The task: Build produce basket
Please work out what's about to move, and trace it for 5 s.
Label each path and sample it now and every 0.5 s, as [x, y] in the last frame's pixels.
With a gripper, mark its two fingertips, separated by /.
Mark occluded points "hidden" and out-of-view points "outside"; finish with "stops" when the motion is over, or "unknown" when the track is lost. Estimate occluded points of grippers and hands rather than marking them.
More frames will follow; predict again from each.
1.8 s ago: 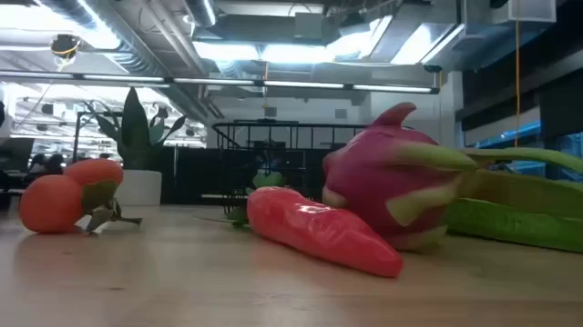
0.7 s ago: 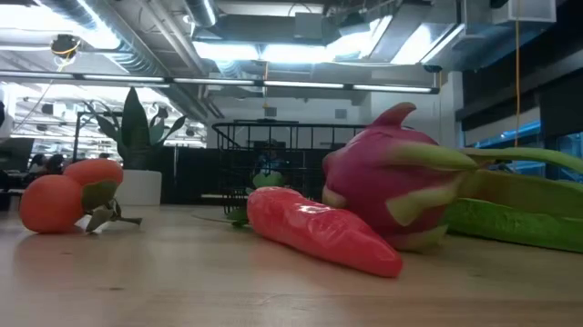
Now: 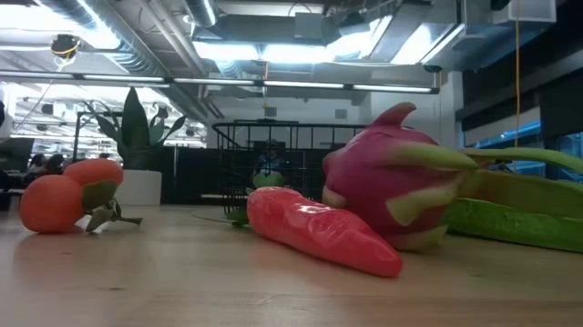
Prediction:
tangerine cluster with leaves: hidden hidden hidden hidden hidden hidden hidden hidden [542, 150] [426, 90] [342, 83]
robot's right gripper: outside outside outside outside outside/[396, 17] outside/[493, 11] [527, 135]/[533, 154] [516, 207]/[523, 206] [523, 191]/[523, 191] [385, 49]/[385, 49] [330, 89]/[330, 89]

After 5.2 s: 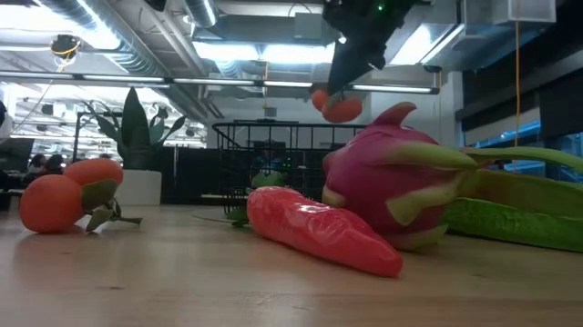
tangerine cluster with leaves: [337, 104] [312, 193] stops
robot's right gripper: [329, 93]/[330, 94] [328, 82]/[334, 89] [514, 36]/[505, 66] outside outside outside outside outside outside outside [393, 46]/[393, 47]

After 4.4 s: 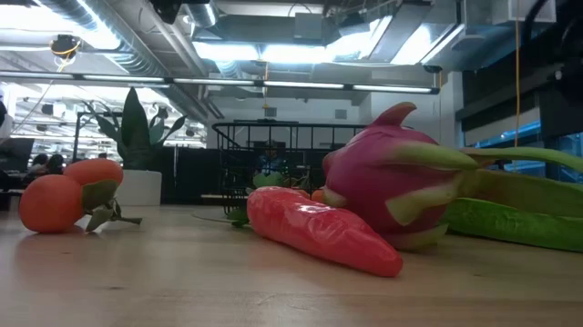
dark grape bunch: hidden hidden hidden [296, 158] [281, 173] [266, 189] stops
corn in green husk: [533, 223] [533, 223] [533, 223] [533, 223] [533, 223] [533, 223] [533, 223] [533, 223] [530, 225] [527, 225] [493, 127]
robot's right gripper: outside [439, 55]/[440, 57] [302, 79]/[303, 79] [303, 147]/[307, 149] [298, 127]/[309, 135] [402, 73]/[406, 93] outside [502, 163]/[507, 163] [460, 204]/[475, 202] [472, 238]/[481, 233] [480, 124]/[480, 124]

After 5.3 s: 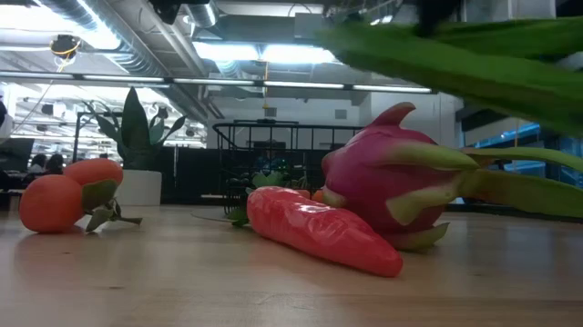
corn in green husk: [474, 68] [388, 90] [336, 110] [332, 126] [329, 142] [330, 152] [333, 158] stops
robot's right gripper: [419, 48]/[419, 48] [334, 31]/[334, 31] [320, 124]/[320, 124] [319, 128]/[320, 129] [306, 107]/[310, 111] [328, 76]/[332, 82] [315, 155]/[319, 156] [303, 148]/[309, 153] [319, 125]/[323, 125] [333, 131]/[335, 131] [342, 139]/[344, 137]

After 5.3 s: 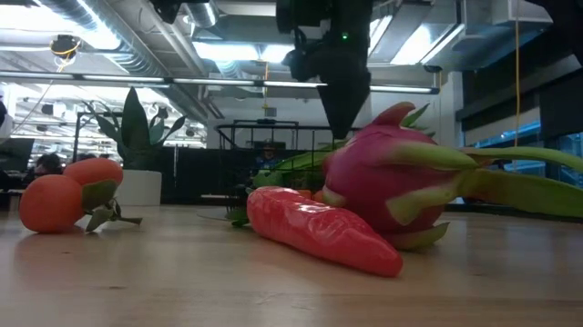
robot's left gripper: outside outside outside outside [187, 18]/outside outside outside outside outside outside [152, 31]/[152, 30]
robot's right gripper: [336, 142]/[340, 142] [341, 109]/[344, 108] [444, 39]/[438, 47] [516, 107]/[506, 109] [507, 103]/[496, 109] [515, 96]/[508, 105] [491, 91]/[487, 99] [491, 91]/[486, 99] [492, 91]/[487, 99] [487, 91]/[482, 99] [485, 90]/[481, 98]

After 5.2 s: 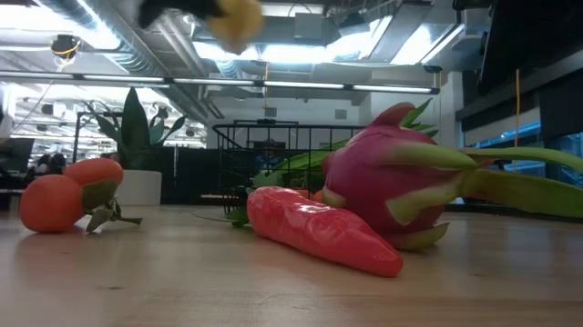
yellow bell pepper: [234, 20] [267, 97] [268, 152] [269, 172] stops
tangerine cluster with leaves: [73, 195] [73, 195] [73, 195] [73, 195] [73, 195] [73, 195] [99, 193] [216, 184] [271, 184] stops
purple eggplant: hidden hidden hidden hidden hidden hidden hidden [27, 213] [25, 213] [31, 212] [60, 208]
small dark green fruit: hidden hidden hidden hidden hidden hidden hidden [230, 207] [199, 208] stops
robot's left gripper: [227, 16]/[227, 15] [261, 80]/[263, 77] [261, 84]/[266, 76] [61, 57]/[51, 27] outside outside outside [179, 193]/[174, 199] outside outside [30, 196]/[2, 203]
robot's right gripper: [486, 90]/[481, 98] [486, 90]/[481, 98] [488, 88]/[483, 97] [514, 80]/[507, 91] [514, 75]/[506, 86] [514, 75]/[505, 86] [512, 75]/[504, 86] [512, 75]/[504, 86] [525, 75]/[515, 87] [531, 75]/[518, 87] [532, 74]/[520, 86]

